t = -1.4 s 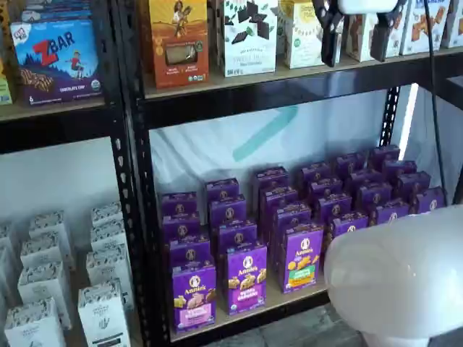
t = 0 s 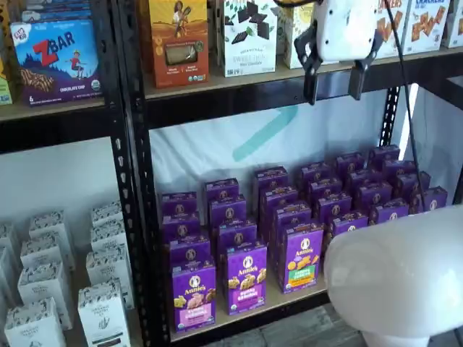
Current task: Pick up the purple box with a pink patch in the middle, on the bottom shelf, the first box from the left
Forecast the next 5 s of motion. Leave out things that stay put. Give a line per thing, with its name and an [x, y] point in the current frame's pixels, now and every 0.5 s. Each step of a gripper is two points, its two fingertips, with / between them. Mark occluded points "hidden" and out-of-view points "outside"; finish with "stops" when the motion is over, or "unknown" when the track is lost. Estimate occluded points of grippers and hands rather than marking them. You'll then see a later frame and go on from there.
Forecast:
white gripper with black fingers: [310, 103]/[355, 98] [301, 137]/[343, 132] [288, 173]/[327, 167] [274, 205]/[313, 198] [261, 230]/[298, 223] [249, 245]/[285, 239] [239, 254]/[273, 247] [230, 257]/[263, 250] [222, 257]/[255, 249] [217, 256]/[249, 249] [211, 257]/[242, 250]

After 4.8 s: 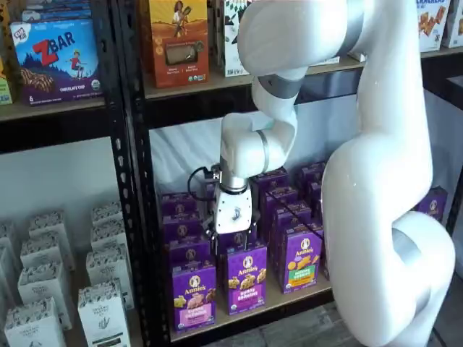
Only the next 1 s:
white gripper with black fingers: [214, 256]/[246, 249] [207, 258]/[238, 251] [200, 260]/[231, 253]

